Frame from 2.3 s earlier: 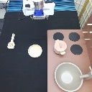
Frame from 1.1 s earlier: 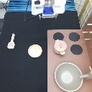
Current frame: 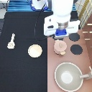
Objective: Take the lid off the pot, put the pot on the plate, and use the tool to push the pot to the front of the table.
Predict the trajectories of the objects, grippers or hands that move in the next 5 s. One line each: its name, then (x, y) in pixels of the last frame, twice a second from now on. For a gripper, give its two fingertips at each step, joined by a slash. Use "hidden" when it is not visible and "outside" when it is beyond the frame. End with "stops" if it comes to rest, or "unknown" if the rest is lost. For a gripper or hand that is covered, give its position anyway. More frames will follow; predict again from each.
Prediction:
pink pot lid: (61, 46) (61, 46) (61, 46) (61, 46) (61, 46) (61, 46) (63, 44) (64, 35) (61, 30) (59, 30) (58, 32)
gripper: (54, 38)/(66, 36) (58, 43)/(69, 42) (56, 44)/(67, 43) (55, 46)/(66, 45) (57, 46)/(64, 45) (60, 46)/(61, 46) (63, 43)/(64, 43) (64, 34)/(65, 33) (61, 28)/(62, 28) (58, 29)/(59, 29) (55, 30)/(56, 30)

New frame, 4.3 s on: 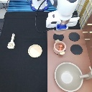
pink pot lid: (60, 29) (58, 31) (57, 32) (57, 34) (58, 35) (59, 36) stops
gripper: (59, 28)/(60, 28) (56, 29)/(57, 29) (56, 32)/(57, 31) (57, 34)/(58, 34) (58, 33)/(61, 33) (55, 31)/(64, 30) (52, 33)/(63, 32) (51, 36)/(61, 36) (49, 44)/(60, 44) (47, 49)/(57, 49) (48, 47)/(57, 47)

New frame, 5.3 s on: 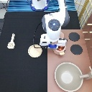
pink pot: (60, 48) (59, 48) (55, 47) (50, 47) (42, 45) (34, 47) (30, 52) (33, 52) (35, 50) stops
reddish-brown toy food: (61, 47) (60, 47) (56, 47) (52, 47) (44, 45) (34, 47) (31, 51) (34, 51) (35, 49) (35, 51) (35, 50)
gripper: (48, 47)/(57, 47) (50, 47)/(55, 47) (52, 47)/(54, 47) (45, 47)/(46, 47) (35, 45)/(37, 45) (26, 46)/(28, 46) (23, 51)/(25, 51) (27, 51)/(29, 51) (28, 49)/(30, 49) (29, 51)/(30, 51) (28, 50)/(33, 50)

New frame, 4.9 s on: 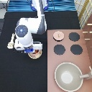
cream slotted spatula: (12, 42) (12, 42) (12, 42) (12, 42) (12, 42) (12, 42) (12, 42) (12, 42) (12, 42) (12, 42) (10, 41)
gripper: (28, 50)/(33, 50) (22, 45)/(32, 45) (13, 40)/(24, 40) (3, 35)/(16, 35) outside/(11, 33) outside/(9, 35) (3, 39)/(12, 39) (7, 39)/(15, 40) (8, 38)/(16, 39) (12, 38)/(14, 38) (11, 37)/(13, 37)

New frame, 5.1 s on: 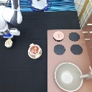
pink pot: (35, 51) (35, 51) (35, 51) (35, 51) (35, 51) (35, 51) (35, 52) (35, 56) (35, 59) stops
cream plate: (35, 52) (35, 52) (35, 52) (35, 52) (35, 52) (35, 52) (35, 53) (35, 57) (35, 61) stops
cream slotted spatula: (10, 40) (9, 33) (14, 28) (23, 29) (31, 30) (33, 32) (34, 37) (35, 42) (36, 44) (39, 43) (38, 45)
reddish-brown toy food: (35, 50) (35, 50) (35, 50) (35, 50) (35, 50) (35, 50) (35, 51) (36, 55) (35, 59) stops
gripper: (10, 36)/(12, 36) (10, 29)/(12, 29) (14, 25)/(16, 25) (22, 26)/(25, 25) (31, 26)/(33, 26) (32, 30)/(34, 29) (34, 35)/(35, 35) (35, 40)/(37, 39) (35, 42)/(37, 42) (37, 40)/(39, 40) (38, 41)/(40, 41)

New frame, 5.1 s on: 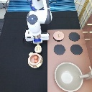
pink pot: (35, 60) (34, 63) (34, 70) (34, 75) (33, 80) (33, 84) (33, 86) stops
cream plate: (35, 61) (35, 65) (34, 71) (34, 76) (34, 81) (34, 84) (34, 86) stops
cream slotted spatula: (38, 45) (36, 50) (35, 55) (34, 60) (33, 65) (33, 67) (32, 70) (29, 67) (26, 65) (26, 63) (25, 61)
reddish-brown toy food: (36, 59) (35, 63) (35, 69) (34, 74) (34, 79) (34, 83) (34, 86) stops
gripper: (37, 42)/(39, 42) (35, 46)/(37, 46) (34, 50)/(36, 50) (34, 56)/(36, 56) (33, 60)/(35, 60) (33, 64)/(35, 64) (32, 64)/(34, 63) (30, 61)/(33, 61) (26, 58)/(29, 58) (23, 55)/(26, 55) (25, 53)/(28, 53)

